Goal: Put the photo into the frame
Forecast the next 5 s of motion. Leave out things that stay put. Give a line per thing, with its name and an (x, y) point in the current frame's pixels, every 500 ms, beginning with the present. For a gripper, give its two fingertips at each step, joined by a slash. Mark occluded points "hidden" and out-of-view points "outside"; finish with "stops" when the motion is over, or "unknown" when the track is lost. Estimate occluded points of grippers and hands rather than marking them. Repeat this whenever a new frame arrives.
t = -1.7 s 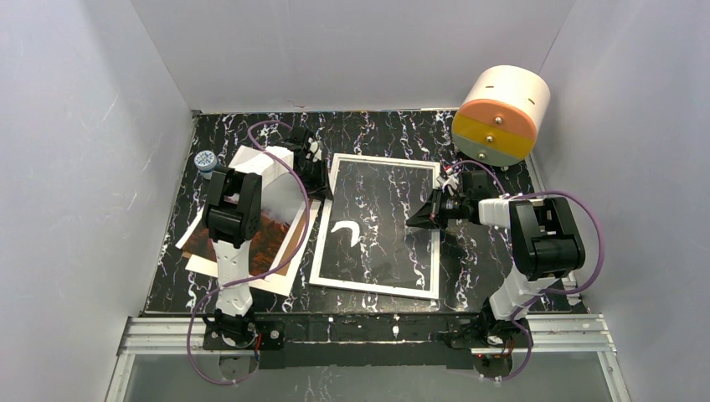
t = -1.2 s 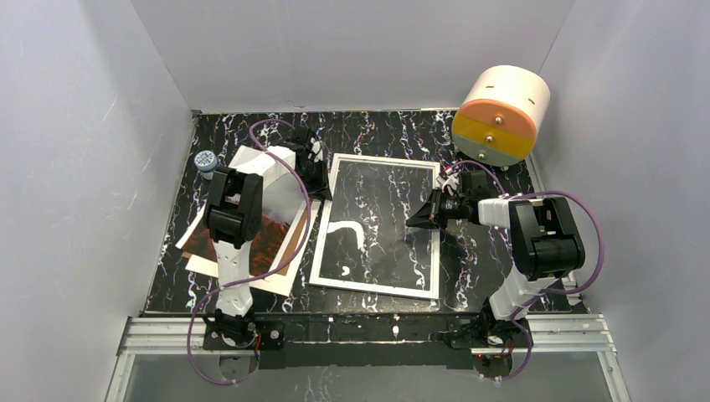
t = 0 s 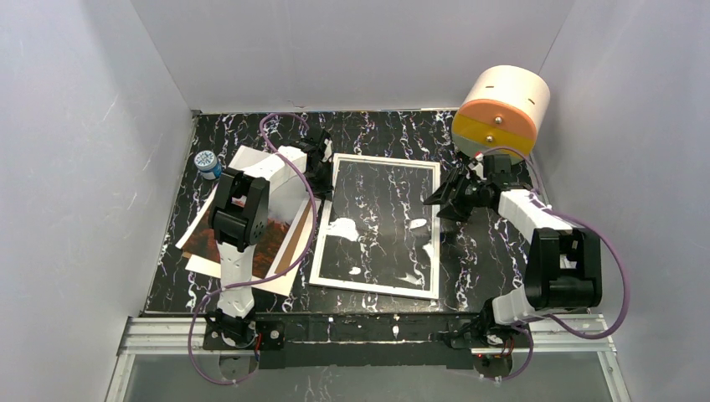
robot's left gripper: (324, 199)/(329, 199) (324, 199)/(329, 199) (324, 199)/(329, 199) (324, 199)/(329, 199) (325, 199)/(329, 199) (325, 200)/(330, 199) (323, 200)/(339, 199) (326, 200)/(339, 199) (329, 202)/(340, 201) (284, 174)/(306, 168) (264, 213)/(280, 207)
robot's right gripper: (425, 203)/(437, 214) (421, 209)/(432, 218) (399, 231)/(411, 237) (405, 247)/(414, 252) (389, 267)/(392, 268) (393, 272)/(396, 273) (419, 207)/(435, 214) (440, 206)/(455, 215) (432, 201)/(446, 209) (388, 182)/(403, 191) (307, 200)/(318, 206)

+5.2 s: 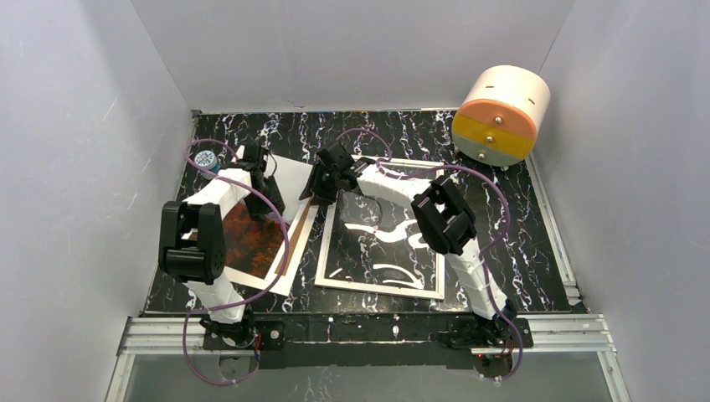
robot's left gripper: (265, 219)/(279, 214) (266, 226)/(277, 222) (266, 226)/(276, 223) (266, 227)/(276, 223) (280, 229)/(289, 224) (264, 197)/(283, 188) (268, 225)/(278, 221) (265, 268)/(271, 265) (271, 276)/(275, 274) stops
robot's right gripper: (302, 197)/(312, 202) (311, 178)/(321, 182) (315, 170)/(324, 174) (303, 176)/(312, 181) (307, 186)/(316, 190) (305, 196)/(315, 198) (307, 231)/(319, 235) (294, 252)/(305, 256) (288, 250)/(299, 255) stops

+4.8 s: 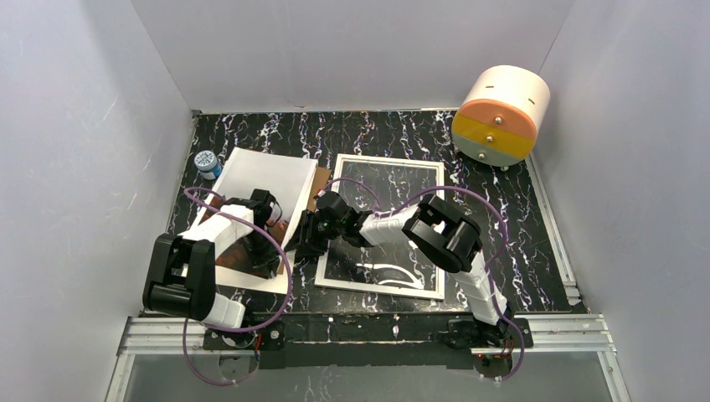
autumn forest photo: (254, 212) (254, 212) (255, 212) (258, 210) (279, 207) (310, 204) (329, 203) (330, 200) (331, 197) stops
cream mat border: (256, 219) (256, 219) (256, 219) (260, 217) (280, 213) (310, 208) (337, 210) (337, 208) (338, 206) stops
robot's left gripper: (272, 278)/(275, 276) (272, 278)/(275, 276) (272, 277)/(275, 276) (270, 273)/(278, 270) (252, 231)/(272, 223) (240, 232)/(259, 224) (248, 235)/(273, 223) (262, 248)/(283, 234) (267, 247)/(283, 229) (271, 235)/(281, 224) (270, 228)/(271, 227)
robot's right gripper: (284, 250)/(294, 255) (284, 257)/(292, 262) (276, 278)/(285, 281) (284, 276)/(284, 276) (287, 250)/(287, 250) (326, 242)/(326, 242) (347, 245)/(347, 245) (353, 247)/(353, 247) (356, 242)/(356, 242) stops

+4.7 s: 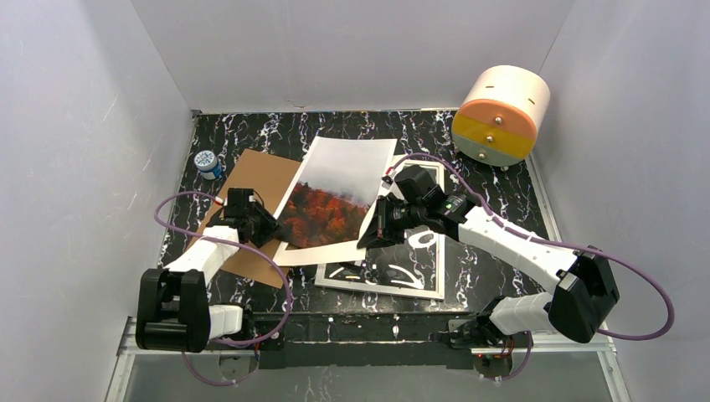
autumn forest photo: (333, 197) (331, 190) (305, 191) (280, 193) (275, 196) stops
cream mat border: (341, 207) (346, 204) (362, 204) (378, 204) (379, 213) (381, 218) (382, 222) stops
robot's left gripper: (271, 235)/(280, 227) (262, 213)/(264, 212) (223, 191)/(225, 190) (228, 221)/(230, 220) (205, 226)/(224, 219) (261, 210)/(280, 200) (287, 210)/(305, 199) (302, 210)/(319, 200) (299, 209)/(317, 199) (295, 210)/(315, 201) (280, 208)/(302, 201)
robot's right gripper: (359, 245)/(359, 245) (365, 244)/(365, 244) (399, 252)/(399, 252) (405, 256)/(405, 256) (406, 257)/(406, 257) (424, 266)/(424, 266) (423, 264)/(423, 264) (413, 263)/(425, 263) (417, 255)/(448, 257) (412, 242)/(430, 246) (374, 206)/(390, 215)

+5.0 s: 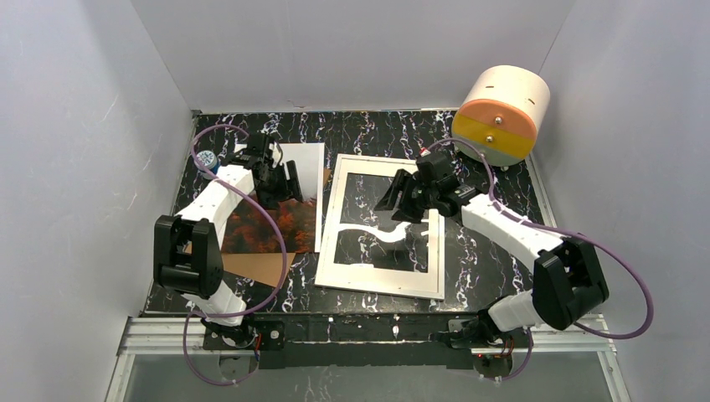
autumn forest photo: (274, 198) (274, 198) (274, 198) (274, 198) (274, 198) (274, 197) (275, 194) (294, 184) (310, 182) (309, 187) (308, 192)
robot's left gripper: (281, 207)/(302, 201) (250, 207)/(272, 198) (248, 222)/(262, 215) (251, 227)/(263, 221) (255, 235)/(262, 232) (255, 235)/(261, 232) (255, 235)/(262, 231) (249, 185)/(271, 171) (299, 149)/(324, 132) (309, 137)/(334, 121) (307, 140)/(326, 129)
robot's right gripper: (376, 208)/(392, 217) (324, 197)/(336, 202) (309, 214)/(322, 217) (310, 219)/(326, 221) (304, 222)/(322, 227) (294, 225)/(312, 232) (301, 227)/(301, 227) (321, 207)/(321, 207) (343, 214)/(343, 214) stops

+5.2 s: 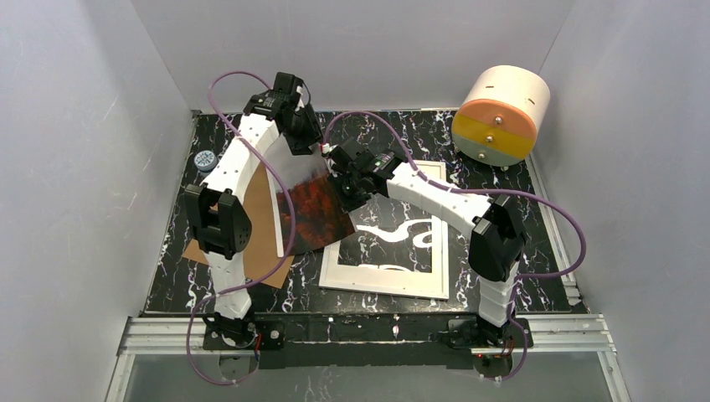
autumn forest photo: (307, 194) (307, 197) (306, 197) (307, 191) (317, 157) (347, 128) (383, 166) (374, 219) (379, 215) (382, 213) (385, 213)
robot's left gripper: (311, 151)/(324, 144) (309, 167)/(322, 160) (317, 169)/(321, 166) (319, 169)/(320, 168) (323, 141)/(324, 140) (349, 120)/(350, 120) (349, 175)/(349, 174) (340, 206)/(341, 206) (350, 201)/(351, 201) (355, 200)/(356, 200) (359, 203)/(359, 202)
robot's right gripper: (341, 212)/(341, 212) (340, 213)/(340, 213) (339, 213)/(339, 213) (330, 217)/(349, 210) (372, 164)/(395, 165) (447, 167)/(466, 186) (454, 189)/(473, 207) (451, 213)/(468, 228) (455, 219)/(464, 227) (456, 225)/(464, 232) (456, 227)/(464, 233)

